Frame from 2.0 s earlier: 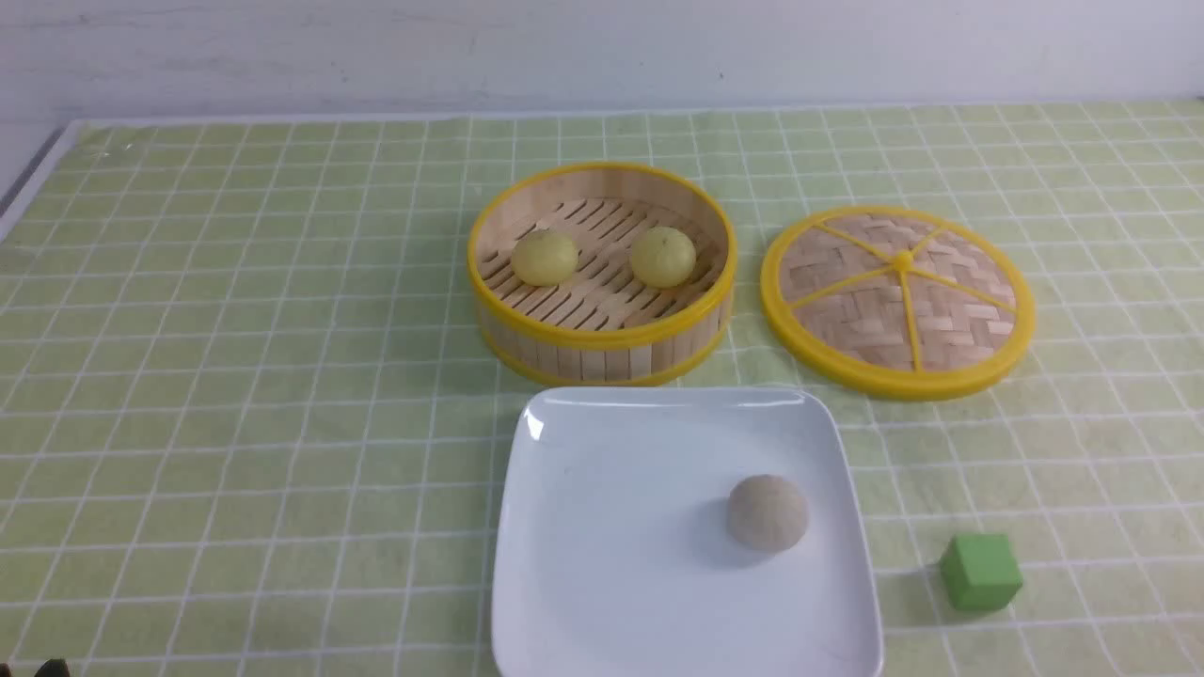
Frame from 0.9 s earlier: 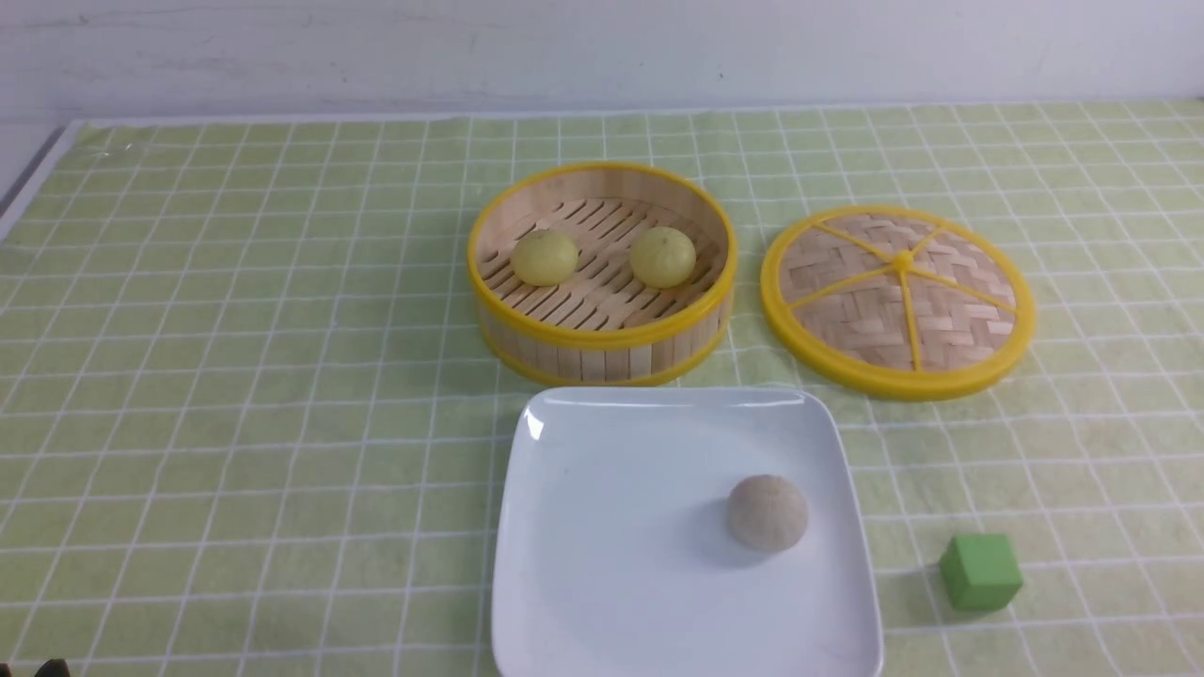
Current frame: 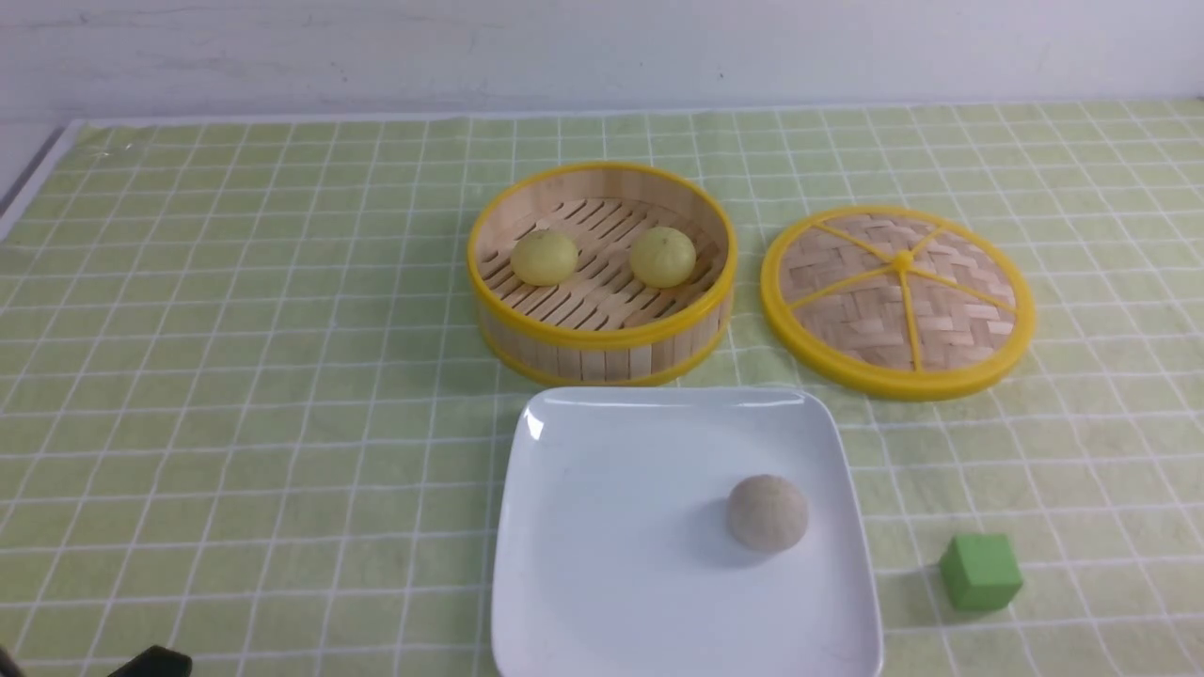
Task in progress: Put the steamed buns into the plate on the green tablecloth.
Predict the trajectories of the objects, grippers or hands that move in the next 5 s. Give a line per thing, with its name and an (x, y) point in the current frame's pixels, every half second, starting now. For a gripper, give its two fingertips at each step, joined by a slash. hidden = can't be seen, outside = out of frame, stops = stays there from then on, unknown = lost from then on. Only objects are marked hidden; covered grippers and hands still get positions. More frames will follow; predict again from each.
yellow steamed bun: (662, 258) (662, 258) (662, 258) (662, 258) (662, 258) (668, 364) (676, 496) (674, 541) stops
robot's left gripper: outside/(159, 666) (114, 608)/(116, 595) (257, 634)/(257, 633) (298, 588)/(299, 588) (289, 590)/(295, 588) (272, 605)/(281, 603) (263, 610)/(275, 606) (258, 585)/(276, 578) (368, 416)/(369, 416) (513, 233)/(562, 229) (527, 261)/(549, 261)
robot's right gripper: outside outside (1153, 547)/(1156, 547) (741, 327)/(745, 326) (659, 218)/(699, 206) (703, 178)/(706, 178) (713, 435)/(718, 433) (713, 455)/(764, 433) (1085, 582)/(1085, 582) (1129, 648)/(1130, 647) (1124, 577)/(1126, 576)

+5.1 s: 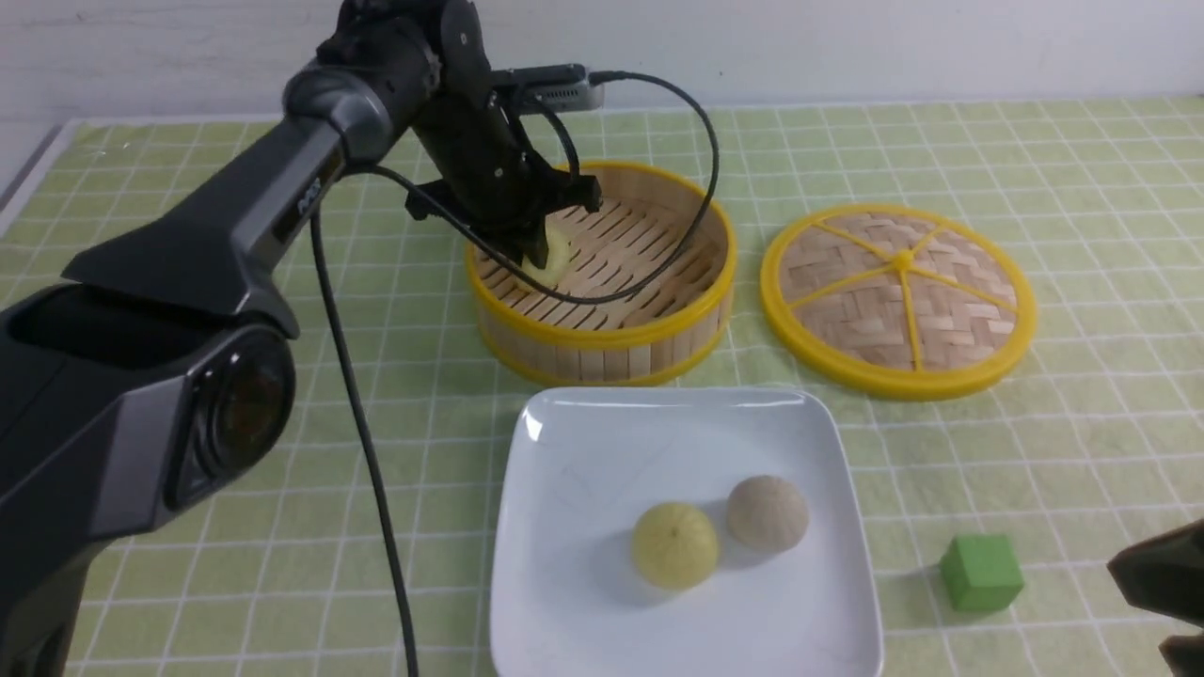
yellow steamed bun: (540, 256) (546, 258) (571, 398) (591, 510) stops
robot's left gripper: (533, 259)/(540, 259) (536, 248)/(539, 248) (569, 465)/(620, 473) (548, 437)/(622, 450) (562, 439)/(584, 444) (574, 436)/(577, 437) (533, 377)/(536, 378) (396, 288)/(401, 290) (81, 573)/(89, 576) (124, 600)/(132, 602) (101, 601)/(109, 602)
robot's right gripper: (1124, 576)/(1126, 575) (1157, 575)/(1159, 573) outside outside outside outside outside outside outside outside outside

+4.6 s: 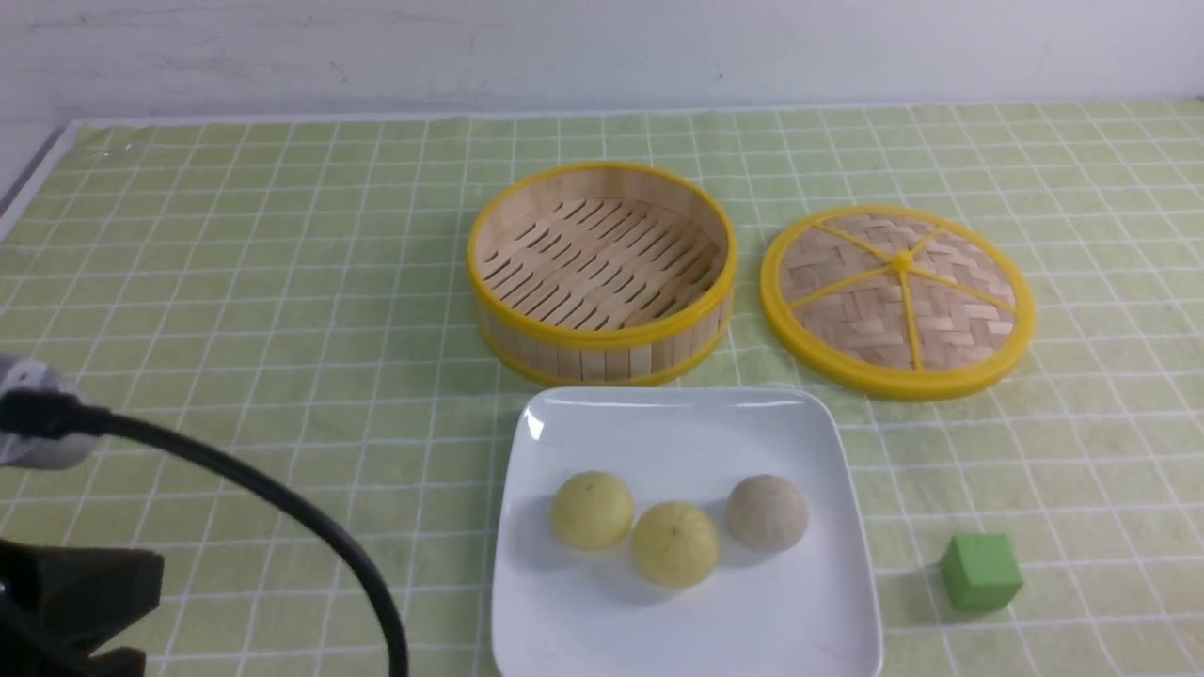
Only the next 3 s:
robot's left gripper: (135, 576)/(143, 578) (136, 560)/(143, 562) (257, 565)/(265, 567) (123, 595)/(134, 595) outside stops

